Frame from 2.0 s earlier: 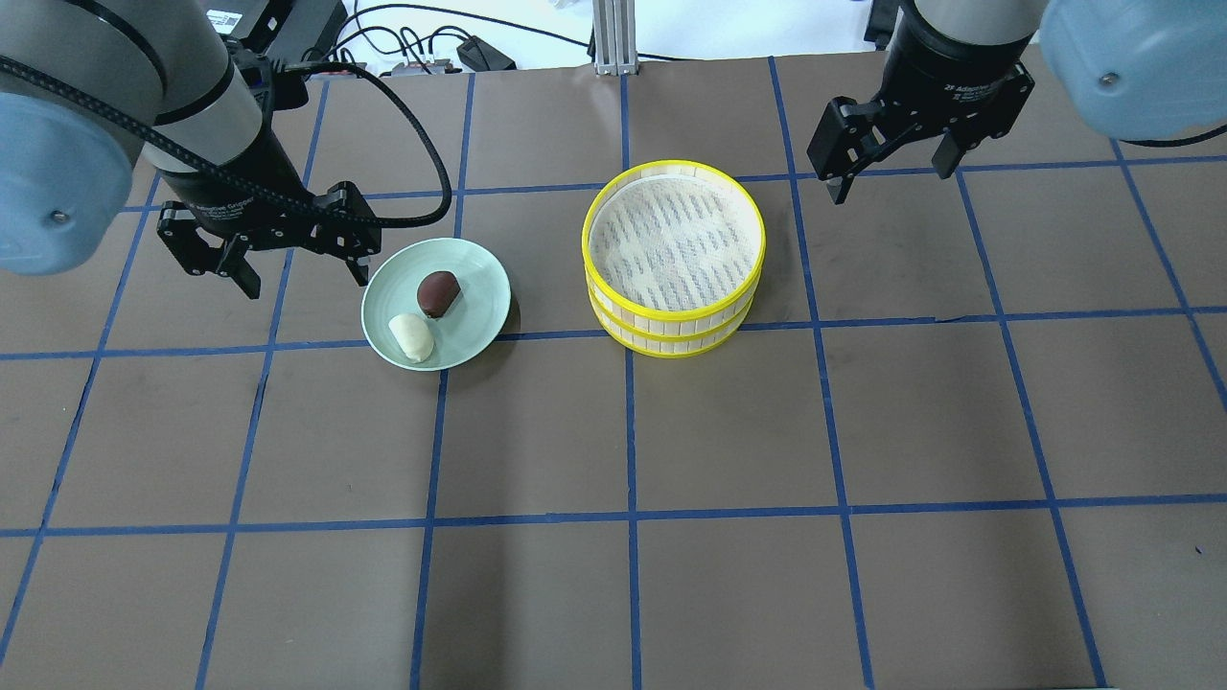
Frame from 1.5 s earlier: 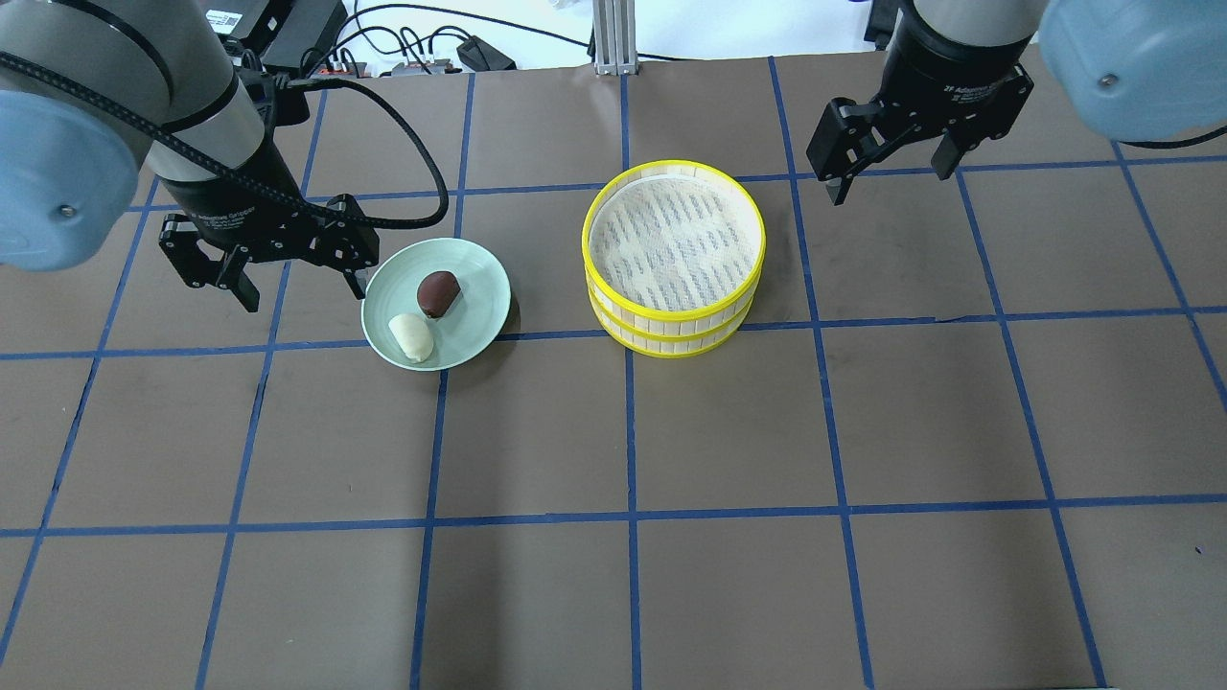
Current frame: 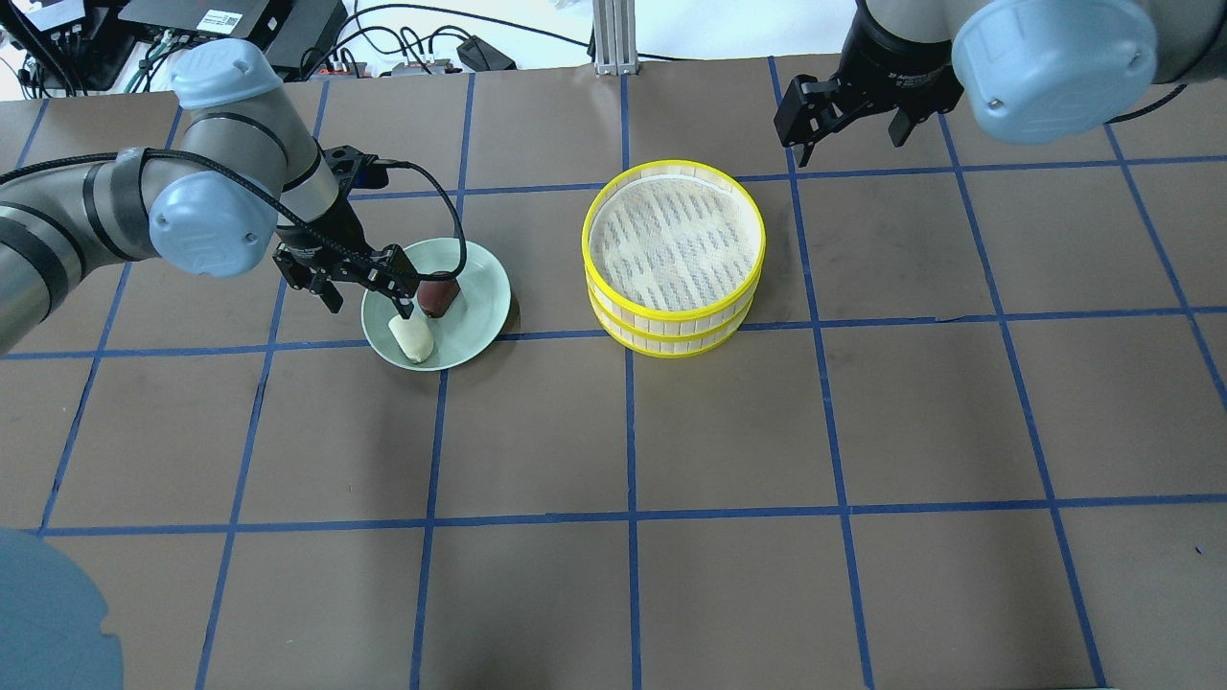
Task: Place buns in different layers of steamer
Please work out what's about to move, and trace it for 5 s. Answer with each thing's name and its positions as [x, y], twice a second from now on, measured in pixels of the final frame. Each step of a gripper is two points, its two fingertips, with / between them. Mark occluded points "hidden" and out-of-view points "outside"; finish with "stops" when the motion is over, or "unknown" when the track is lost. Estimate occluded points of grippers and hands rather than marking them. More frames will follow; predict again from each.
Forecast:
white bun: [410, 337] [410, 337] [410, 337] [410, 337] [410, 337] [410, 337] [410, 337] [397, 320] [382, 303] [409, 263] [461, 222]
yellow-rimmed steamer layer: [673, 249] [673, 249] [673, 249] [673, 249] [673, 249] [673, 249] [673, 249] [677, 237] [681, 224] [759, 210] [855, 198]
robot's left gripper: [341, 310]/[406, 315] [359, 322]/[421, 327] [371, 332]/[431, 336] [375, 330]/[435, 333] [376, 319]/[434, 324] [380, 324]/[438, 331] [384, 330]/[439, 338] [404, 330]/[419, 332] [381, 299]/[393, 301] [386, 269]/[395, 270] [454, 214]/[462, 216]
robot's right gripper: [802, 158]/[890, 141] [801, 161]/[888, 144] [745, 170]/[825, 162] [716, 194]/[789, 191] [714, 215]/[783, 214] [724, 223]/[782, 220] [736, 226]/[768, 225] [748, 226]/[759, 225] [760, 217]/[767, 217] [816, 194]/[824, 193] [957, 169]/[966, 167]

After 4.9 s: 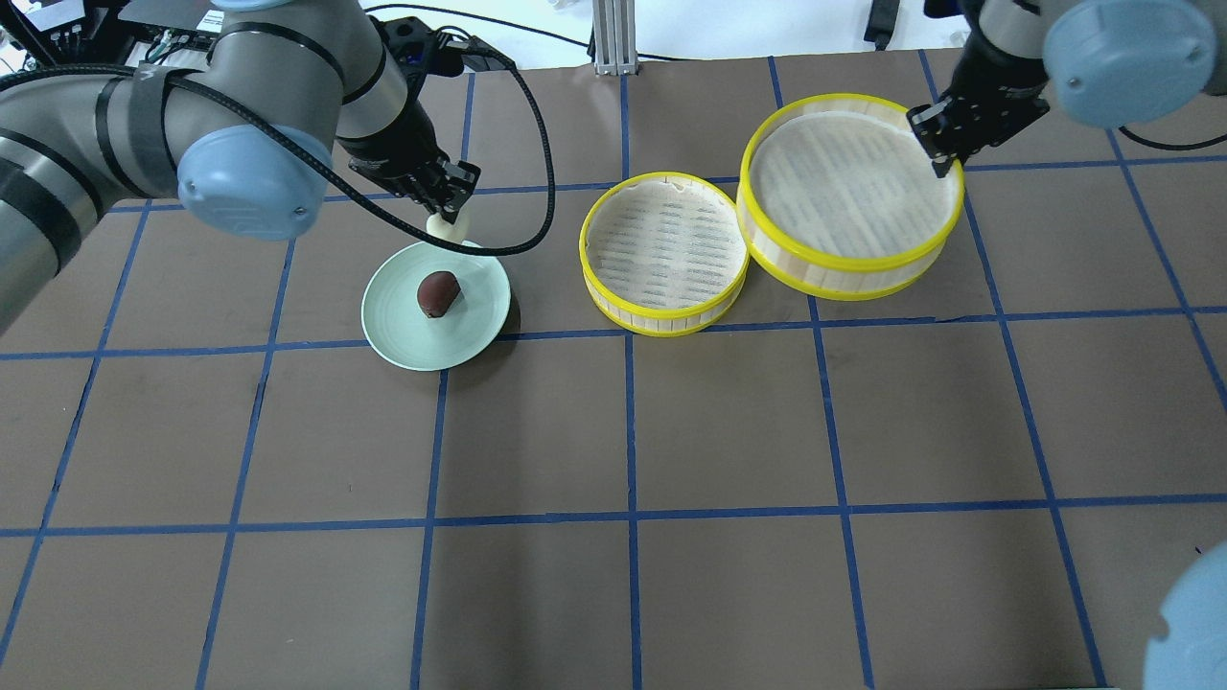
white bun: [447, 222] [525, 220] [604, 218] [639, 221] [629, 230] [621, 230] [617, 230] hidden hidden hidden hidden
yellow-rimmed steamer layer: [849, 197] [881, 201] [913, 205] [929, 207] [928, 207] [890, 195] [824, 189] [726, 191] [670, 202] [669, 221] [666, 228]
robot's left gripper: [438, 221]/[446, 223] [538, 206]/[546, 208] [615, 204]/[623, 205] [649, 218]/[656, 219] [630, 213]/[676, 217] [551, 205]/[621, 211] [421, 218]/[490, 226] [366, 258]/[429, 275] [393, 275]/[451, 290] [402, 289]/[457, 304] [412, 303]/[453, 314]
robot's right gripper: [934, 172]/[942, 170] [1017, 171]/[1025, 169] [1020, 174]/[1028, 172] [1020, 177]/[1029, 175] [1018, 176]/[1026, 174] [1008, 168]/[1016, 166] [899, 165]/[908, 164] [781, 176]/[789, 176] [755, 198]/[762, 199] [753, 220]/[761, 220] [751, 226]/[758, 227]

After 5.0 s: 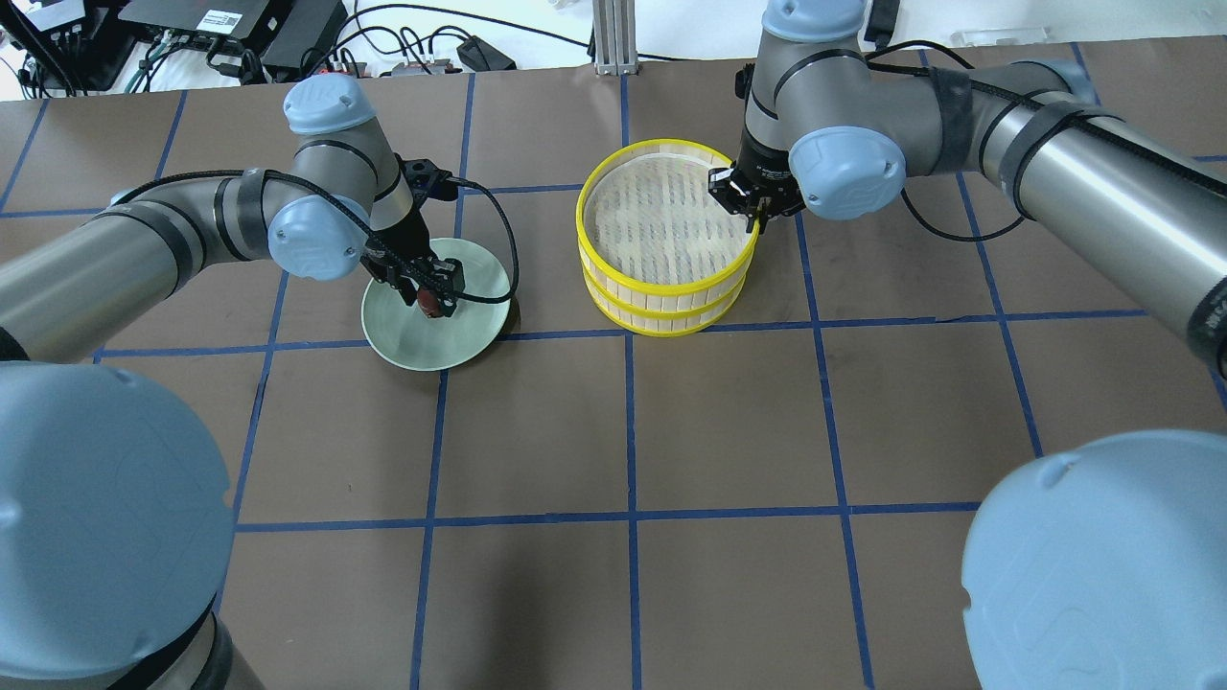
brown bun: [433, 295] [418, 281] [407, 271] [399, 265] [391, 259] [413, 240] [477, 201] [573, 187] [636, 200] [653, 209] [658, 209]
robot's left gripper: [413, 303]/[452, 314] [419, 292]/[433, 295] [396, 277]/[405, 279] [389, 269]/[397, 271] [389, 267]/[397, 269] [400, 251]/[409, 253] [473, 205]/[482, 208] [572, 188]/[581, 191] [638, 205]/[646, 208] [645, 212]/[664, 215] [597, 199]/[668, 208]
robot's right gripper: [751, 227]/[758, 227] [750, 226]/[757, 227] [748, 226]/[755, 227] [744, 226]/[752, 227] [738, 224]/[759, 226] [738, 209]/[776, 212] [837, 189]/[887, 187] [899, 181]/[960, 177] stops

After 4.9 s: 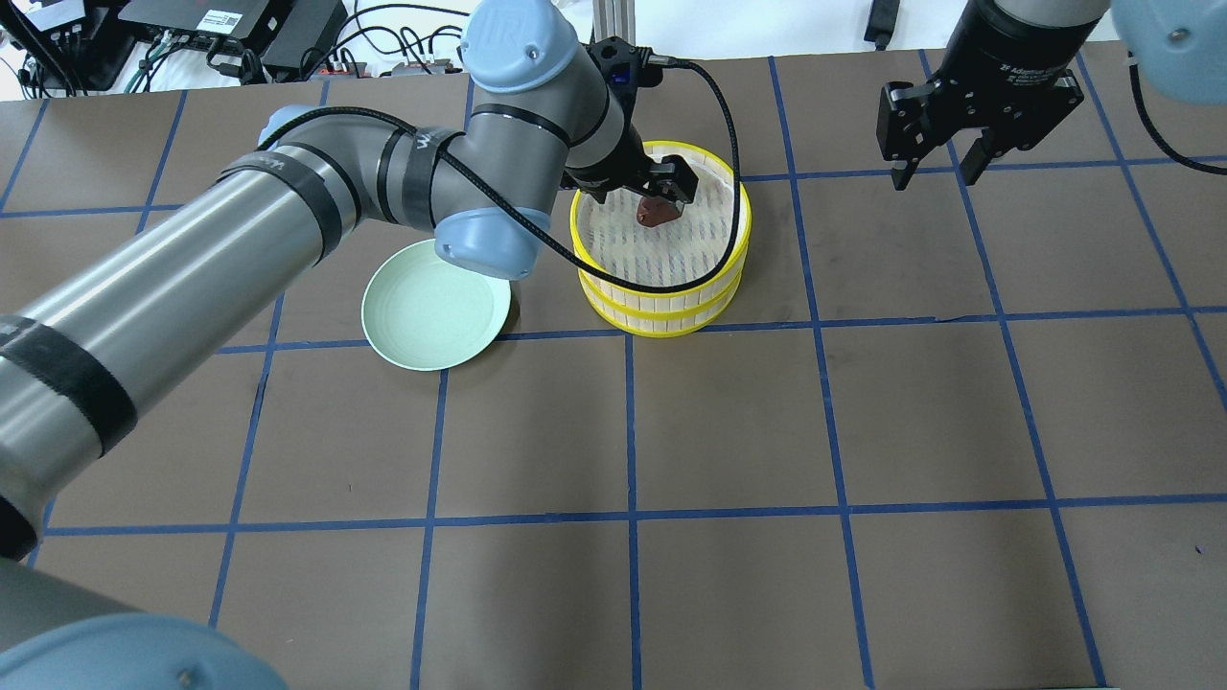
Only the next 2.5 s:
robot's left gripper: [612, 200]/[678, 207] [477, 209]/[552, 217] [325, 238]/[411, 233] [294, 253]/[389, 247] [300, 262]/[395, 258] [298, 270]/[393, 266]
robot's right gripper: [898, 182]/[961, 178] [897, 182]/[961, 178] [887, 181]/[963, 177] [854, 180]/[953, 173] [833, 187]/[931, 179] [831, 189]/[929, 180]

